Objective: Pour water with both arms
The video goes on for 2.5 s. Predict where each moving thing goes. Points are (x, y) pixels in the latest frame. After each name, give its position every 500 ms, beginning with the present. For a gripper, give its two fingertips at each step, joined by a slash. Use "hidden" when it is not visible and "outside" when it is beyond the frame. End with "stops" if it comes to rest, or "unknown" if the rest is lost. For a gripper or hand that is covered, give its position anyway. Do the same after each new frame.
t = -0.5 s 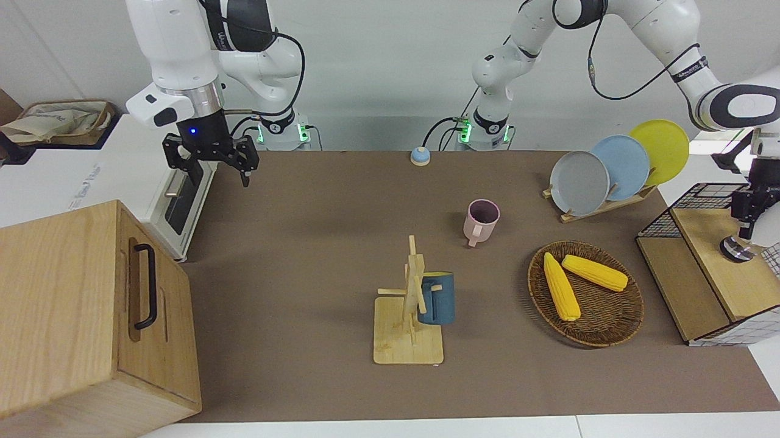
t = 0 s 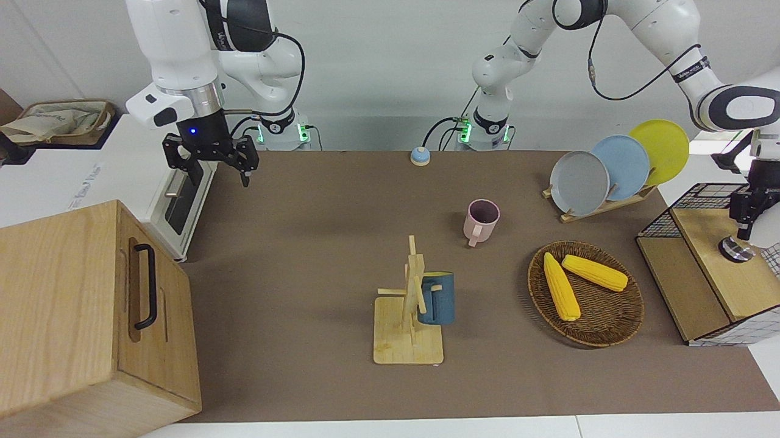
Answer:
right gripper: (741, 237)/(779, 232) (738, 223)/(776, 220) (735, 208)/(774, 207) (713, 195)/(754, 195) (656, 183)/(698, 184) (599, 172)/(643, 174)

